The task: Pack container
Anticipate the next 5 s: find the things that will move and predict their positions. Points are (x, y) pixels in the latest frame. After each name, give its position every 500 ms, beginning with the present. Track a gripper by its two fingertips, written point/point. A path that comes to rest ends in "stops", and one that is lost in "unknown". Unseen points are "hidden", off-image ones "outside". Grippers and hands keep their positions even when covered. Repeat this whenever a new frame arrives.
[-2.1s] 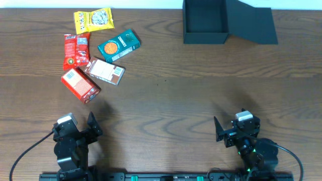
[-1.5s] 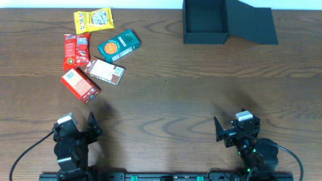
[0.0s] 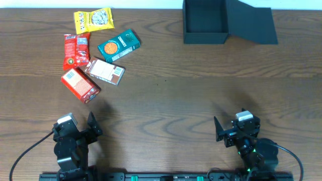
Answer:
black box with hinged lid: (226, 22) (226, 22) (226, 22) (226, 22) (226, 22) (226, 22) (226, 22) (224, 25) (213, 32) (180, 52) (178, 56)
robot's right gripper: (215, 117)/(241, 110) (202, 123)/(215, 121) (208, 109)/(215, 104) (201, 52)/(210, 64) (201, 16)/(210, 38) (200, 26)/(207, 45) (212, 29)/(216, 44) (212, 41)/(214, 45) (210, 58)/(210, 58) (199, 70)/(199, 70) (203, 69)/(203, 69)

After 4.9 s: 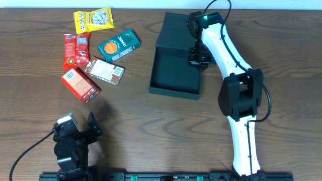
robot's left gripper: (68, 121)/(92, 113) (68, 121)/(92, 113) (68, 121)/(92, 113) (68, 121)/(92, 113) (91, 116)/(107, 109) (97, 103)/(109, 101) (83, 75)/(102, 70) (93, 35)/(117, 44) (107, 38)/(121, 55) stops
robot's right gripper: (203, 70)/(203, 70) (201, 69)/(209, 68) (193, 62)/(215, 63) (206, 11)/(235, 15) (206, 19)/(235, 19) (205, 24)/(234, 22) (224, 5)/(254, 4) (241, 4)/(272, 3) (244, 9)/(275, 8) (243, 16)/(274, 14) (243, 18)/(273, 16)

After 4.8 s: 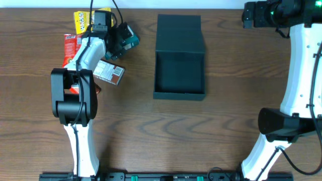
teal Chunkies cookie box: (119, 44) (123, 44) (128, 44) (143, 41) (172, 53) (185, 71) (183, 75) stops
robot's left gripper: (108, 33)/(120, 51) (110, 41)/(121, 56) (120, 42)/(130, 52) (125, 32)/(137, 38) (175, 55)/(189, 60) (178, 75)/(192, 76) (173, 76)/(196, 78) (177, 68)/(194, 72) (178, 84)/(178, 84) (179, 91)/(179, 91) (175, 78)/(175, 79)
robot's right gripper: (243, 17)/(274, 16) (243, 17)/(273, 16) (243, 14)/(274, 13) (248, 3)/(279, 3) (293, 5)/outside (295, 9)/outside (291, 11)/(320, 22) stops

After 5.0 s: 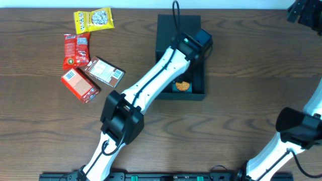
teal Chunkies cookie box: (182, 76) (182, 76) (183, 76) (189, 76) (191, 76) stops
robot's left gripper: (173, 77)/(173, 77) (163, 65)/(163, 65) (167, 71)/(168, 71) (179, 75)/(179, 76) (181, 80)/(181, 80) (170, 48)/(170, 48) (86, 8)/(98, 6) (73, 18)/(93, 13) (77, 19)/(98, 14) (82, 19)/(102, 16) (90, 18)/(96, 18)
robot's right gripper: (289, 10)/(317, 20) (287, 10)/(315, 20) (286, 10)/(315, 20) (286, 10)/(315, 20) (286, 10)/(315, 20) outside/(294, 7) outside outside outside (159, 25)/(182, 19) (160, 26)/(183, 20)

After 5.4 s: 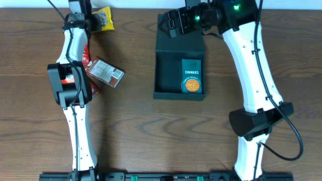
yellow candy bag: (95, 21) (99, 37) (100, 38) (100, 39) (100, 39) (100, 39) (101, 39) (105, 37) (119, 37) (137, 47) (137, 47)
red candy bag: (76, 51) (72, 55) (71, 55) stops
robot's left gripper: (93, 22)/(94, 22) (95, 37)/(96, 37) (95, 22)/(100, 21) (95, 40)/(100, 31) (97, 47)/(103, 36) (97, 44)/(103, 33) (102, 45)/(105, 39) (107, 43)/(107, 43) (123, 28)/(123, 28) (136, 29)/(149, 33) (114, 31)/(127, 29)
robot's right gripper: (160, 26)/(183, 20) (160, 26)/(183, 20) (161, 26)/(184, 20) (162, 30)/(185, 23) (168, 27)/(191, 20) (173, 25)/(196, 19) (173, 25)/(196, 19) (173, 27)/(196, 21) (202, 16)/(226, 15) (230, 15)/(256, 14) (228, 20)/(254, 20)

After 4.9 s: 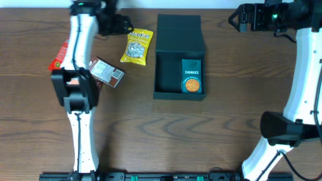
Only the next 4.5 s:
yellow candy bag: (137, 47) (137, 47) (137, 47) (138, 47) (138, 47) (139, 46) (136, 18) (181, 77) (178, 80) (177, 81)
robot's left gripper: (117, 30)/(132, 29) (123, 39)/(135, 36) (128, 41)/(141, 38) (128, 43)/(138, 41) (131, 45)/(135, 44) (134, 40)/(134, 40) (137, 13)/(138, 13) (169, 40)/(169, 40) (161, 37)/(162, 37) (100, 23)/(114, 18)
robot's right gripper: (229, 20)/(255, 20) (225, 20)/(249, 20) (223, 19)/(247, 19) (222, 20)/(247, 21) (222, 22)/(246, 22) (223, 21)/(247, 21) (236, 19)/(261, 20) (258, 19)/(284, 24) (254, 25)/(279, 29) (199, 60)/(216, 59)

